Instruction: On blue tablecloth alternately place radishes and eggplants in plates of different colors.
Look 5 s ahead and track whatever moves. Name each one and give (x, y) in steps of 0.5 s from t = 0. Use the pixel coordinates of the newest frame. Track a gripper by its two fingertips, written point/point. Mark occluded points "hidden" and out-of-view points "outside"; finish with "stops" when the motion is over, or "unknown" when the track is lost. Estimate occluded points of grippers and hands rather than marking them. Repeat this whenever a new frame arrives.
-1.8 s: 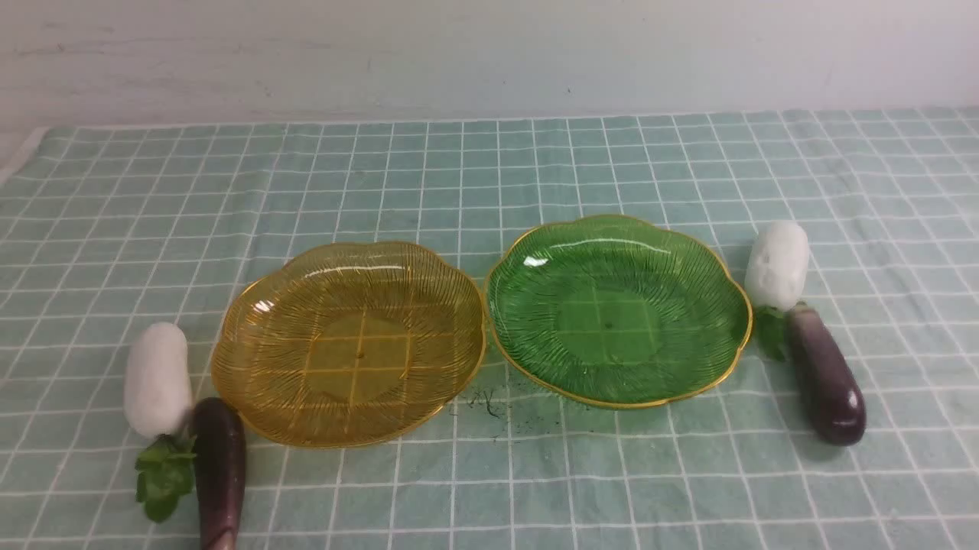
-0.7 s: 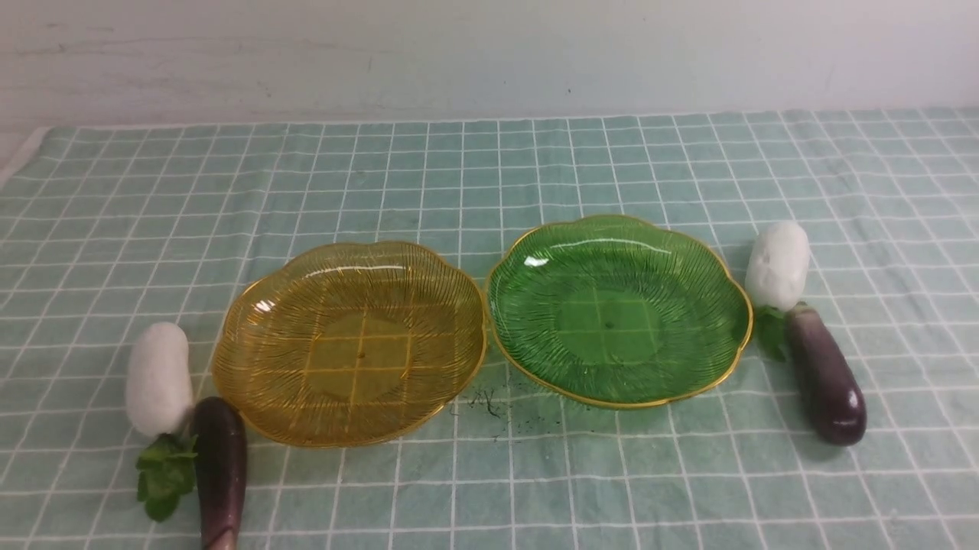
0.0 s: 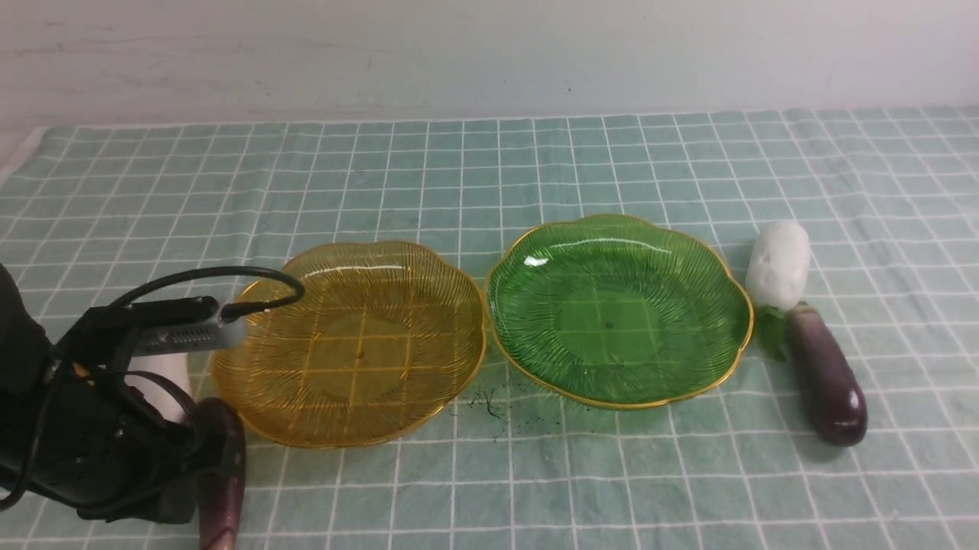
slender purple eggplant: (220, 477) (220, 477) (205, 466) (188, 424) (244, 337) (297, 329) (352, 343) (421, 360) stops
plump purple eggplant: (826, 377) (826, 377) (826, 377) (826, 377) (826, 377) (805, 346) (638, 302) (425, 285) (332, 315) (293, 331) (300, 335)
white radish with green leaves: (159, 403) (159, 403) (162, 403) (167, 403) (173, 402) (173, 402) (173, 402) (173, 402) (173, 402) (171, 402) (156, 382)
robot's left gripper: (189, 509)/(189, 509) (165, 515)/(216, 515) (203, 542)/(240, 540) (172, 515)/(209, 512) (260, 351)/(290, 350) (294, 370)/(325, 371) (232, 322)/(240, 321) (86, 329)/(86, 329) (95, 373)/(133, 360) (117, 375)/(188, 354) (139, 389)/(188, 373)
robot's right gripper: outside outside (907, 347)/(907, 347) (918, 330)/(935, 331) (818, 375)/(877, 382) (780, 338)/(820, 348) (450, 260)/(486, 264) (350, 286)/(397, 293) (387, 252)/(437, 255) (522, 71)/(558, 70) (566, 40)/(604, 36)

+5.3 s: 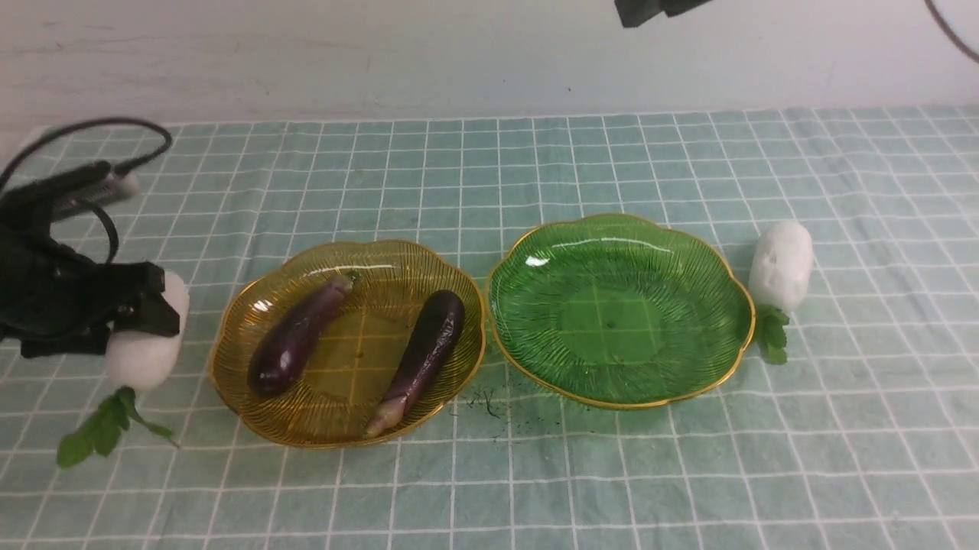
white radish with green leaves: (138, 353) (418, 180) (590, 290) (589, 313) (590, 313) (590, 313) (584, 311) stops
white radish with green leaves: (780, 278) (780, 278) (780, 278) (780, 278) (801, 161) (688, 277) (645, 309) stops
robot's left gripper: (123, 352)/(174, 337) (409, 167)/(459, 165) (577, 285)/(623, 291) (556, 298)/(614, 307) (420, 168)/(420, 168) (298, 275)/(298, 275) (252, 352)/(252, 352) (273, 299)/(273, 299) (277, 282)/(277, 282) (143, 339)/(143, 339) (115, 350)/(115, 350)
robot's right gripper: (626, 15)/(662, 5) (873, 19)/(913, 22) (807, 160)/(869, 181) (760, 250)/(810, 271) (795, 125)/(840, 142) (653, 243)/(699, 250) (700, 148)/(757, 153) outside outside outside outside

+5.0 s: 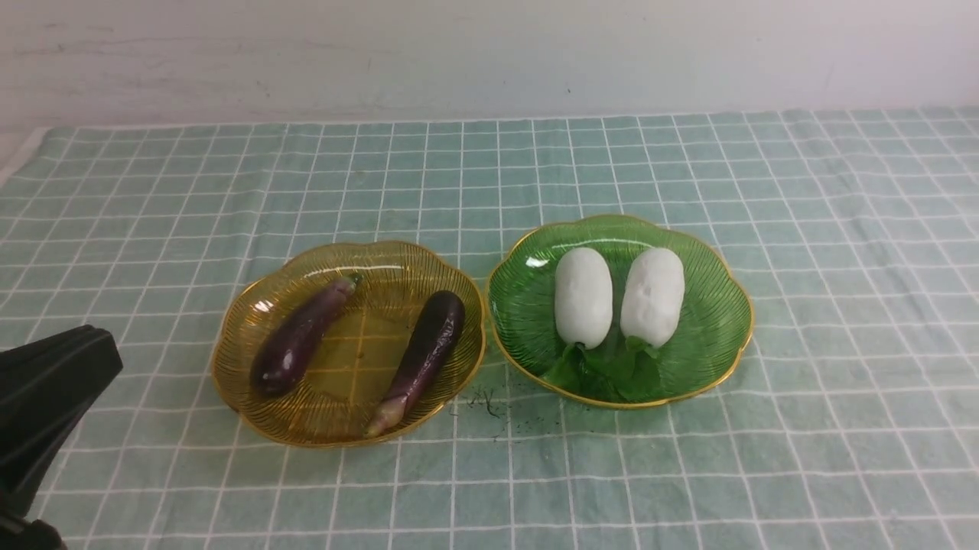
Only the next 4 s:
robot's left gripper: (115, 350)/(115, 350) (51, 525)/(51, 525) outside stops

